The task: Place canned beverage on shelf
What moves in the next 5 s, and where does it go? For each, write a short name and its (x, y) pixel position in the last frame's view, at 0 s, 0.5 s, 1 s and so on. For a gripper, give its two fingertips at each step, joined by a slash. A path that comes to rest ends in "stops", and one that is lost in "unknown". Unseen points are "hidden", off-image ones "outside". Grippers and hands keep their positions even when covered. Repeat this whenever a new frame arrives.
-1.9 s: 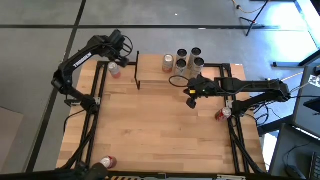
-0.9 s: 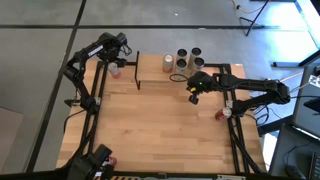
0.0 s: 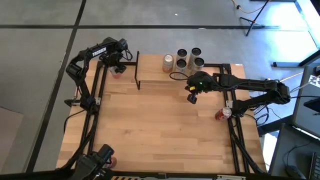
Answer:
silver and orange can: (115, 71) (117, 70) (125, 85) (139, 105) (149, 120) hidden hidden hidden hidden hidden hidden
robot's left gripper: (109, 69)/(116, 73) (111, 68)/(116, 73) (117, 76)/(120, 83) (136, 95)/(136, 104) (150, 119)/(147, 128) (147, 123)/(143, 131) (148, 122)/(142, 132) (148, 118)/(148, 130) (147, 123)/(152, 134) (143, 119)/(150, 128) (142, 116)/(151, 127)
robot's right gripper: (185, 88)/(185, 88) (185, 88)/(185, 88) (185, 90)/(185, 90) (184, 107)/(184, 107) (192, 127)/(192, 126) (193, 129)/(193, 129) stops

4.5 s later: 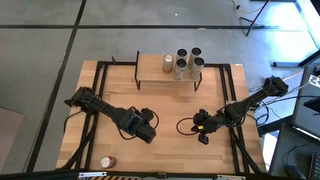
silver and orange can: hidden hidden hidden (147, 130) (147, 130) (147, 130) (148, 129) (160, 118) (165, 86) (167, 73) (168, 71)
robot's left gripper: (143, 119)/(150, 128) (142, 116)/(151, 127) (140, 115)/(148, 126) (134, 114)/(142, 122) (142, 118)/(149, 127) (143, 123)/(150, 134) (145, 122)/(151, 133) (158, 116)/(161, 124) (167, 78)/(168, 87) (167, 62)/(168, 70) (168, 65)/(170, 73)
robot's right gripper: (191, 130)/(191, 130) (191, 130)/(191, 129) (190, 129)/(191, 128) (191, 129)/(191, 128) (191, 129)/(191, 128) (190, 128)/(190, 127) (190, 128)/(190, 127) (191, 121)/(191, 121) (195, 101)/(195, 101) (196, 97)/(196, 97) (197, 98)/(197, 97)

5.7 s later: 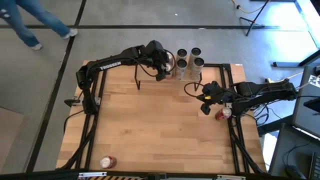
red soda can: (223, 114) (223, 114) (223, 114) (223, 114) (223, 114) (223, 114) (223, 114) (207, 116) (191, 118) (177, 120) (174, 122)
robot's left gripper: (168, 64)/(170, 72) (168, 62)/(171, 73) (164, 56)/(167, 67) (157, 79)/(158, 91) (153, 86)/(155, 97) (155, 85)/(157, 96) (155, 85)/(157, 96) (155, 93)/(157, 104) (161, 105)/(164, 116) (163, 114)/(166, 122) (164, 117)/(165, 120)
robot's right gripper: (197, 98)/(197, 97) (197, 98)/(197, 97) (196, 99)/(196, 98) (218, 103)/(219, 102) (220, 114)/(226, 105) (221, 117)/(227, 107) (224, 118)/(227, 109) (207, 113)/(209, 105) (192, 113)/(193, 105) (185, 124)/(185, 115) (183, 124)/(182, 115)

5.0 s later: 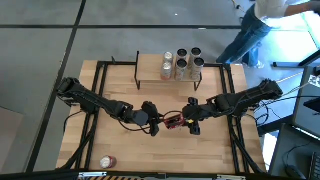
red soda can: (174, 122) (176, 122) (175, 122) (172, 122) (170, 126) (168, 127) (167, 129) stops
robot's left gripper: (164, 117)/(165, 120) (167, 123)/(167, 123) (169, 124)/(169, 124) (160, 127)/(160, 127) (159, 128)/(159, 128) (158, 125)/(159, 131) (160, 123)/(161, 130) (166, 126)/(167, 134) (167, 127)/(168, 135) (166, 127)/(167, 140) (166, 125)/(168, 138)
robot's right gripper: (183, 124)/(182, 115) (182, 124)/(182, 115) (175, 125)/(176, 115) (174, 124)/(174, 115) (169, 126)/(169, 118) (167, 126)/(167, 114) (169, 125)/(170, 112) (184, 126)/(186, 112) (187, 127)/(189, 114) stops

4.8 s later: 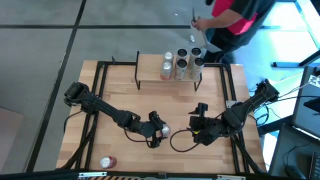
red soda can: (166, 130) (165, 127) (164, 130) (163, 131) (164, 128) (162, 113) (152, 78) (150, 63) (152, 63) (153, 63) (155, 63)
robot's left gripper: (166, 125)/(168, 138) (167, 122)/(169, 135) (168, 122)/(171, 135) (165, 124)/(166, 137) (164, 123)/(167, 132) (163, 109)/(166, 118) (151, 68)/(153, 76) (150, 56)/(152, 62) (152, 56)/(154, 62) (154, 57)/(156, 65) (156, 53)/(158, 62)
robot's right gripper: (187, 127)/(189, 114) (186, 127)/(189, 114) (187, 127)/(189, 114) (187, 127)/(189, 114) (186, 126)/(188, 113) (188, 118)/(190, 105) (189, 94)/(194, 82) (190, 88)/(196, 77) stops

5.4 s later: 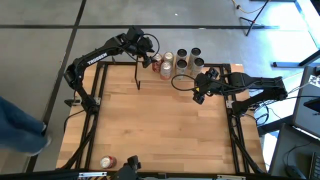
robot's left gripper: (155, 53)/(157, 61) (151, 51)/(154, 59) (148, 58)/(151, 67) (136, 104)/(139, 114) (115, 146)/(118, 158) (104, 155)/(105, 168) (105, 156)/(107, 169) (106, 156)/(107, 169) (106, 155)/(108, 167) (110, 154)/(117, 160) (126, 145)/(131, 153)
robot's right gripper: (192, 89)/(198, 79) (192, 89)/(198, 79) (189, 98)/(193, 87) (189, 120)/(190, 107) (187, 136)/(188, 122) (188, 140)/(188, 126) (188, 139)/(188, 125) stops

